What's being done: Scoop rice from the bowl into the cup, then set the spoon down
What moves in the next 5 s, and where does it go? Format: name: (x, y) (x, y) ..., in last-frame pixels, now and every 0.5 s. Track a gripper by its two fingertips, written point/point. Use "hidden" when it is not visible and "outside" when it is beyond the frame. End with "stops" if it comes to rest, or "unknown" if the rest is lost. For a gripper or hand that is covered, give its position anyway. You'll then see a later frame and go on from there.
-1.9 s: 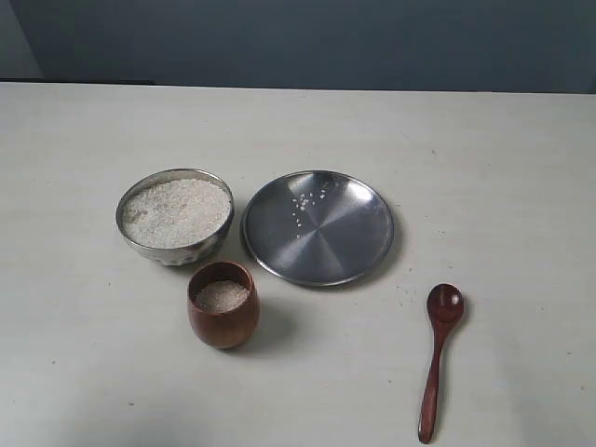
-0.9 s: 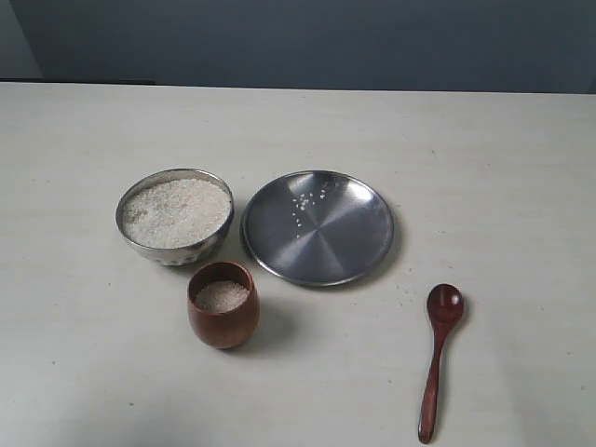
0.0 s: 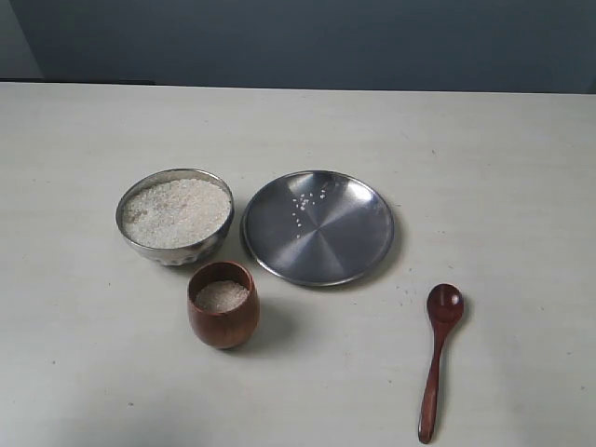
dark red wooden spoon: (440, 354) (440, 354) (440, 354) (440, 354) (440, 354) (442, 357) (463, 362) (479, 358) stops
robot's right gripper: outside outside (573, 254)/(574, 254) (458, 332)/(458, 332) (407, 372)/(407, 372) (410, 391)/(410, 391) (444, 389)/(444, 389) (486, 353)/(486, 353) (534, 358)/(537, 357) (518, 383)/(550, 366) (502, 397)/(532, 380)

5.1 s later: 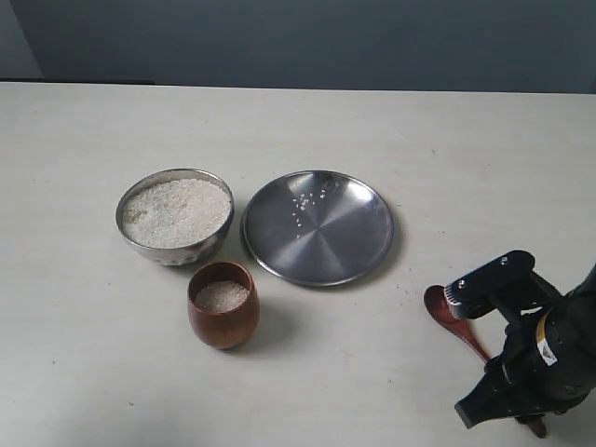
dark red wooden spoon: (481, 357) (485, 353) (469, 331) (452, 300) (438, 275) (438, 275) (438, 275) (437, 274) (433, 264) (413, 201) (377, 160)
robot's right gripper: (497, 400)/(527, 383) (507, 396)/(520, 387) (451, 337)/(465, 332) (460, 307)/(474, 305) (451, 300)/(477, 296) (457, 298)/(463, 297) (462, 320)/(475, 316) (452, 314)/(478, 306) (448, 314)/(462, 310) (476, 243)/(492, 237) (383, 189)/(396, 177)

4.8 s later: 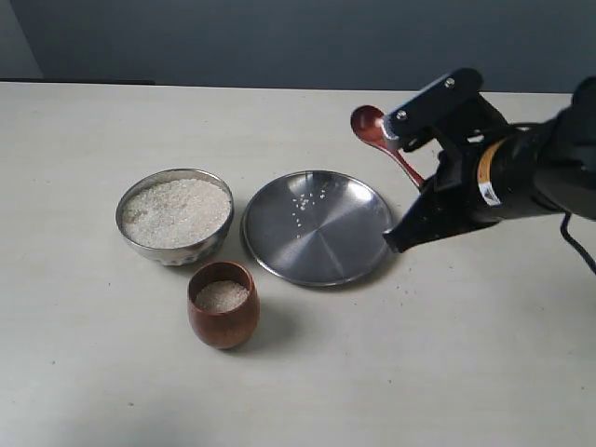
dark red wooden spoon: (401, 163) (339, 156) (277, 149) (278, 157) (279, 165) (268, 165) (242, 159) (229, 184) (216, 209) stops
robot's right gripper: (421, 204)/(435, 195) (339, 191)/(349, 178) (306, 181)/(316, 167) (321, 182)/(328, 166) (322, 185)/(326, 168) (303, 182)/(307, 166) (271, 176)/(273, 160) (256, 196)/(256, 180) (249, 213)/(248, 197) (250, 224)/(251, 208) (249, 228)/(254, 213)

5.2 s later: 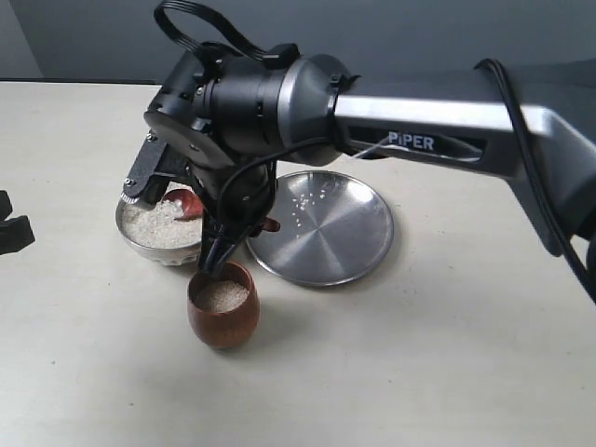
dark red wooden spoon: (217, 211) (215, 214) (208, 216) (199, 217) (202, 197) (233, 211) (271, 235) (275, 266) (301, 275) (304, 277) (294, 278)
robot's right gripper: (247, 233)/(253, 218) (242, 238)/(250, 225) (232, 243)/(243, 232) (224, 244)/(235, 233) (225, 222)/(237, 212) (247, 204)/(260, 193) (303, 251)/(315, 237) (301, 310)/(312, 293) (335, 305)/(344, 288) (338, 308)/(347, 291) (332, 310)/(340, 291)

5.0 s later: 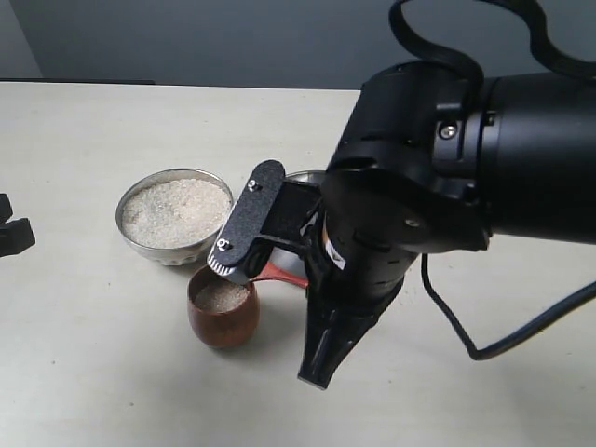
dark red wooden spoon: (294, 278) (298, 266) (292, 269) (291, 270) (290, 271) (287, 275) (287, 277) hidden hidden hidden (305, 172)
robot's right gripper: (332, 310)/(340, 291) (341, 297)/(347, 277) (339, 292)/(343, 271) (341, 280)/(345, 260) (343, 279)/(345, 258) (333, 273)/(334, 251) (345, 267)/(344, 246) (338, 271)/(335, 250) (337, 269)/(336, 248) (371, 201)/(385, 189) (321, 196)/(335, 189)

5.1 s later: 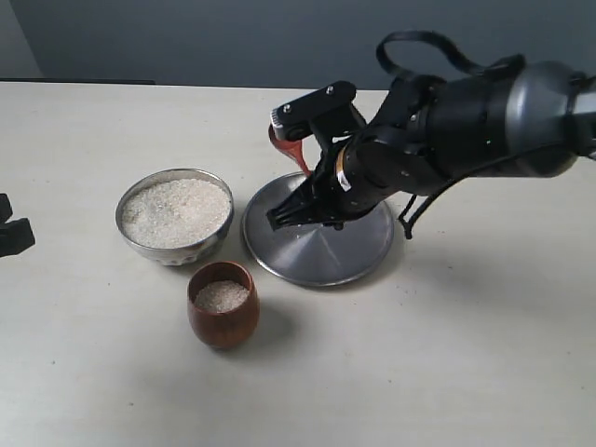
dark red wooden spoon: (305, 172) (309, 192) (313, 212) (315, 220) stops
robot's right gripper: (316, 207)/(330, 201) (311, 244)/(324, 239) (317, 247)/(351, 231) (365, 170)/(366, 170) (463, 186)/(464, 186) (560, 214)/(560, 214) (579, 226)/(580, 226) outside outside outside outside

